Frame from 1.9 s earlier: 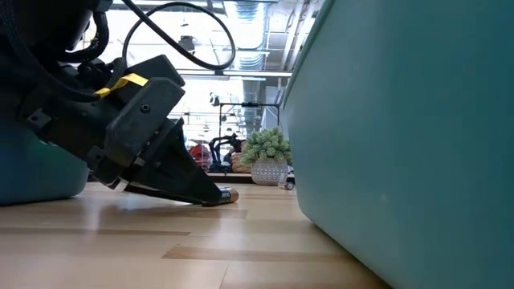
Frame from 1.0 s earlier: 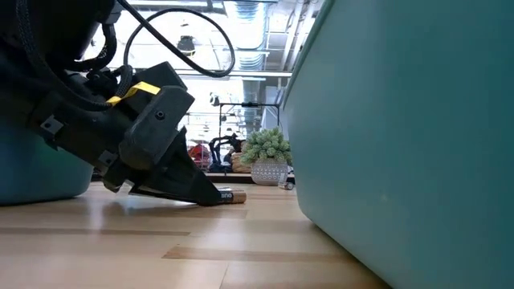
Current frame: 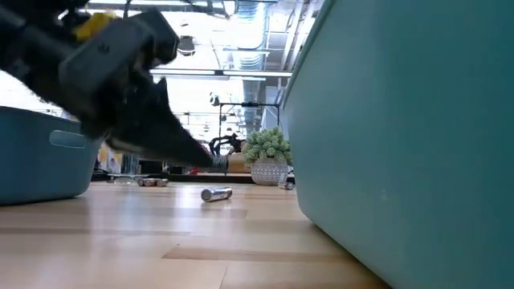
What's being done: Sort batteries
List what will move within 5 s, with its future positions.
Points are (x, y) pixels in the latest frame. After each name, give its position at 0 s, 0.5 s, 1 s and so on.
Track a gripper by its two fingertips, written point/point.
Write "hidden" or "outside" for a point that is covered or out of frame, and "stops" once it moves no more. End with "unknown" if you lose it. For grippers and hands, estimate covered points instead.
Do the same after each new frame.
black and copper battery: (222, 164) (163, 88) hidden hidden hidden hidden hidden hidden hidden hidden hidden
robot's left gripper: (204, 158)/(206, 156) (180, 39)/(180, 33) (38, 68)/(37, 64) outside (68, 66)/(75, 61) (127, 85)/(137, 85) (125, 97)/(127, 95) outside outside outside outside
robot's right gripper: outside/(328, 6) outside/(328, 6) (316, 13)/(308, 32) (318, 39)/(309, 50) (281, 22)/(275, 27) (299, 50)/(300, 54) (305, 62)/(306, 66) (304, 68)/(305, 70) (304, 70)/(306, 72) (303, 66)/(305, 69) (303, 66)/(305, 69)

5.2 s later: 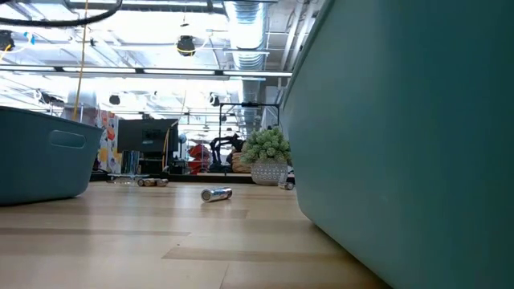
robot's left gripper: outside outside outside outside (25, 87)/(15, 82) (262, 59)/(262, 56) (346, 56)/(344, 51) (354, 74)/(352, 54) (291, 46)/(288, 32) (259, 50)/(257, 39) (253, 65)/(251, 59)
robot's right gripper: (303, 66)/(305, 69) (303, 66)/(305, 69) (303, 65)/(304, 68) (302, 63)/(304, 66) (301, 61)/(303, 64) (324, 1)/(321, 11) outside outside outside/(369, 9) (459, 61)/(432, 79) outside

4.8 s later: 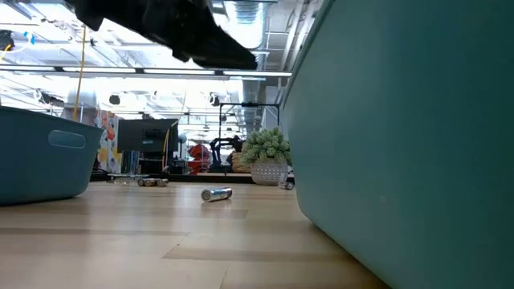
black and copper battery: hidden hidden hidden hidden hidden hidden hidden hidden (292, 27) (163, 26) (45, 26)
robot's left gripper: (254, 63)/(252, 56) (253, 65)/(251, 59) (253, 66)/(251, 59) (251, 70)/(249, 63) (250, 72)/(248, 65) (250, 72)/(248, 65) (252, 65)/(250, 57) (229, 20)/(228, 9) outside outside outside
robot's right gripper: outside outside outside outside outside outside outside (463, 63)/(458, 65) (295, 39)/(293, 41) (166, 34)/(167, 36) (42, 32)/(46, 35)

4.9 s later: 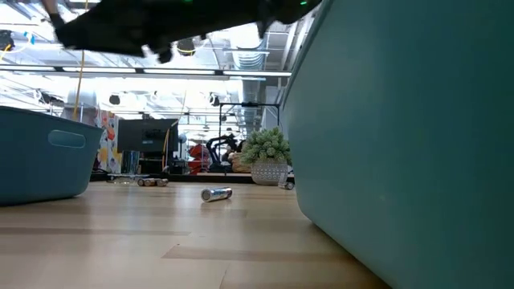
black and copper battery: (55, 17) (9, 65) hidden hidden hidden hidden hidden hidden hidden hidden hidden
silver and blue battery: (217, 194) (217, 194) (217, 194) (217, 194) (217, 194) (217, 194) (217, 194) (209, 194) (205, 194) (207, 168) (258, 79)
robot's left gripper: outside outside outside outside (188, 42)/(189, 30) (209, 125)/(216, 118) (219, 174)/(229, 172) (212, 207)/(220, 210) (212, 213)/(214, 214) (228, 163)/(229, 163) (293, 58)/(293, 54)
robot's right gripper: (62, 27)/(66, 30) (10, 71)/(24, 76) (29, 58)/(58, 69) (170, 61)/(180, 70) (304, 55)/(308, 62) (349, 41)/(353, 48) (348, 43)/(353, 50) (348, 43)/(353, 50) (348, 44)/(353, 50) (348, 44)/(353, 50) (350, 31)/(354, 39)

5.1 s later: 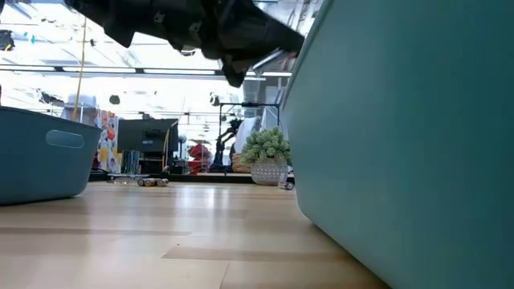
robot's left gripper: (299, 42)/(299, 37) (375, 19)/(375, 11) (392, 30)/outside (294, 35)/(292, 14) (248, 53)/(244, 38) (248, 62)/(246, 50) (248, 63)/(246, 51) (247, 65)/(246, 53) (247, 66)/(245, 54) (247, 65)/(245, 54) (236, 30)/(233, 15)
robot's right gripper: (352, 28)/(356, 37) (358, 15)/(361, 26) outside/(370, 12) (422, 37)/(410, 54) outside outside outside outside outside outside (430, 41)/(428, 42)

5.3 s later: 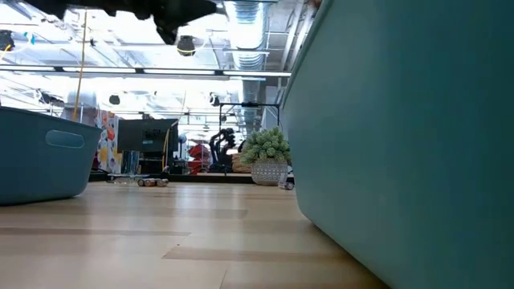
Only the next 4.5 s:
black and copper battery: (320, 14) (183, 29) (90, 49) (34, 61) hidden hidden hidden hidden hidden hidden
robot's left gripper: (215, 5)/outside outside outside outside outside (180, 27)/(182, 20) (245, 90)/(244, 89) (269, 145)/(266, 147) (279, 175)/(274, 179) (283, 177)/(276, 181)
robot's right gripper: (317, 13)/(317, 15) (180, 25)/(181, 26) (49, 23)/(51, 25) (28, 55)/(58, 71) (123, 41)/(142, 56) (285, 46)/(294, 55) (360, 30)/(362, 41) (386, 14)/(384, 27) (386, 15)/(384, 28) (384, 20)/(383, 32)

